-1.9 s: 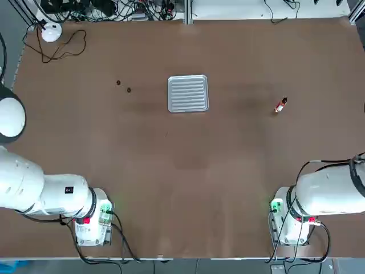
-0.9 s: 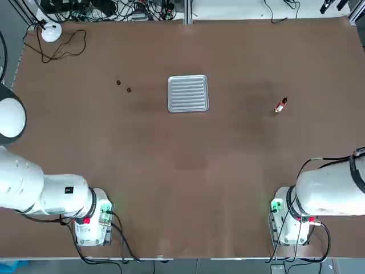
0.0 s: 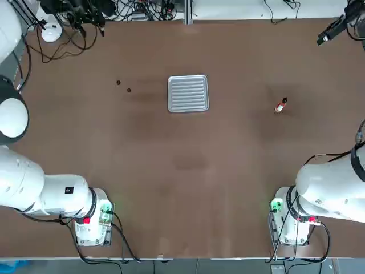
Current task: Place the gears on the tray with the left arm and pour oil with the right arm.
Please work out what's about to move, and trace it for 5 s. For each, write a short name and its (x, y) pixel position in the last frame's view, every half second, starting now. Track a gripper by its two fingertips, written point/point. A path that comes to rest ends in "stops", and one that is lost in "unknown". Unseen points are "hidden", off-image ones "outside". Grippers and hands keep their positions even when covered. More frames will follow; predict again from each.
small black gear: (129, 90) (129, 90) (129, 90) (129, 90) (129, 90) (129, 90) (129, 90) (129, 90) (129, 90) (129, 89) (146, 85)
small oil bottle with red label: (281, 106) (281, 106) (281, 106) (281, 106) (281, 106) (281, 106) (281, 106) (281, 106) (281, 105) (281, 104) (282, 98)
left gripper: (85, 38)/(103, 36) (106, 59)/(124, 58) (115, 68)/(131, 67) (119, 81)/(133, 80) (121, 90)/(135, 90) (123, 92)/(135, 92) (123, 93)/(134, 93) (124, 92)/(133, 92) (125, 91)/(132, 91) (127, 90)/(131, 90) (145, 86)/(148, 86)
right gripper: (318, 38)/(319, 44) (307, 60)/(310, 71) (295, 79)/(298, 94) (290, 87)/(293, 104) (285, 92)/(288, 110) (281, 94)/(284, 110) (280, 95)/(282, 109) (279, 98)/(281, 108) (279, 100)/(281, 107) (280, 100)/(281, 106) (281, 94)/(282, 100)

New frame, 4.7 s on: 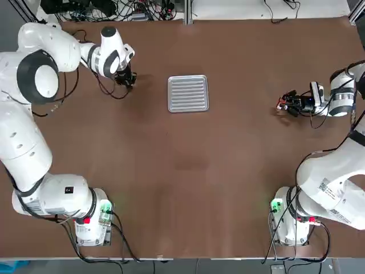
small black gear: (129, 87) (158, 84) (172, 87) (182, 93) (182, 97) stops
small oil bottle with red label: (282, 103) (283, 94) (275, 84) (265, 73) (256, 68) (247, 63) (239, 66) (230, 69) (226, 70) (224, 70) (220, 70)
left gripper: (128, 88)/(131, 88) (156, 84)/(159, 84) (170, 88)/(173, 88) (181, 94)/(184, 94) (173, 86)/(183, 84) (159, 74)/(173, 71) (140, 75)/(154, 74) (122, 77)/(135, 76) (113, 78)/(126, 79) (113, 80)/(125, 80) (115, 84)/(126, 85)
right gripper: (280, 99)/(281, 105) (281, 91)/(282, 97) (273, 81)/(274, 87) (263, 70)/(265, 75) (255, 64)/(256, 70) (246, 59)/(247, 65) (237, 62)/(238, 68) (229, 65)/(230, 72) (225, 67)/(226, 73) (223, 67)/(224, 73) (219, 66)/(220, 73)

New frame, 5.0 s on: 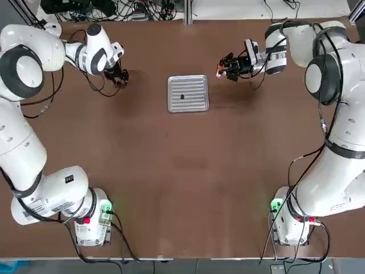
small black gear: (119, 83) (119, 83) (119, 83) (120, 82) (130, 82) (150, 87) (170, 93) (180, 96) (177, 97) (174, 98) (174, 98)
small oil bottle with red label: (220, 70) (220, 70) (220, 69) (222, 67) (224, 66) (222, 68) (220, 70) (217, 72) (212, 73) (205, 75) (196, 78)
left gripper: (115, 84)/(126, 85) (113, 84)/(122, 85) (114, 84)/(120, 85) (118, 83)/(121, 83) (128, 83)/(132, 83) (148, 88)/(152, 88) (168, 93)/(172, 93) (178, 92)/(183, 92) (172, 82)/(183, 82) (164, 69)/(179, 68) (144, 46)/(160, 47)
right gripper: (219, 66)/(220, 73) (219, 66)/(220, 73) (219, 66)/(220, 72) (221, 64)/(222, 70) (223, 63)/(224, 69) (221, 65)/(222, 71) (219, 67)/(220, 73) (216, 68)/(217, 75) (211, 70)/(212, 76) (204, 71)/(205, 77) (195, 74)/(196, 79)

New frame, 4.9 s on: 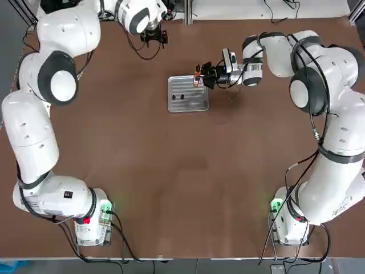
small oil bottle with red label: (197, 77) (192, 83) (187, 90) (182, 91) (183, 94) (183, 96) (183, 97) (181, 100) (181, 100) (182, 99) (186, 94)
left gripper: (148, 47)/(164, 49) (131, 40)/(146, 42) (115, 32)/(129, 35) (94, 27)/(109, 29) (76, 22)/(91, 22) outside outside outside outside outside outside
right gripper: (196, 73)/(197, 78) (190, 79)/(191, 84) (185, 85)/(186, 91) (181, 88)/(181, 92) (181, 93)/(181, 95) (182, 93)/(182, 97) (182, 94)/(182, 98) (180, 96)/(181, 101) (180, 96)/(181, 101) (181, 94)/(182, 100) (185, 89)/(186, 95)

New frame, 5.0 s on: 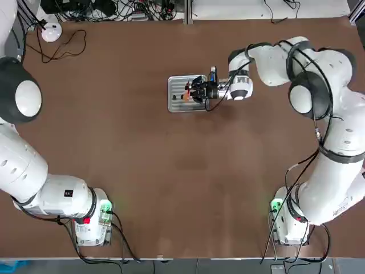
small oil bottle with red label: (186, 94) (212, 76) (237, 65) (259, 64) (271, 68) (278, 79) (283, 84) (283, 86) (281, 91) (279, 93) (278, 94)
right gripper: (185, 89)/(186, 95) (211, 72)/(212, 76) (236, 61)/(236, 64) (257, 61)/(257, 64) (270, 66)/(270, 70) (276, 76)/(277, 82) (281, 81)/(282, 87) (281, 83)/(283, 90) (280, 88)/(281, 94) (278, 89)/(279, 96) (277, 88)/(278, 97)

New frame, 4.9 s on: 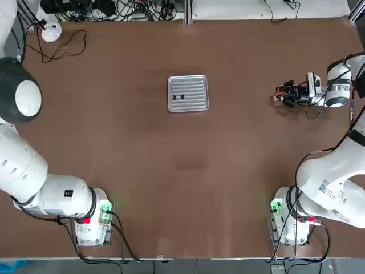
right gripper: (277, 90)/(278, 97) (278, 83)/(280, 98) (289, 79)/(291, 97) (297, 68)/(301, 86) (301, 56)/(304, 71) (302, 46)/(305, 56) (304, 36)/(306, 41) (307, 28)/(315, 30) (312, 19)/(329, 21) (315, 10)/(338, 12) (315, 10)/(338, 12)

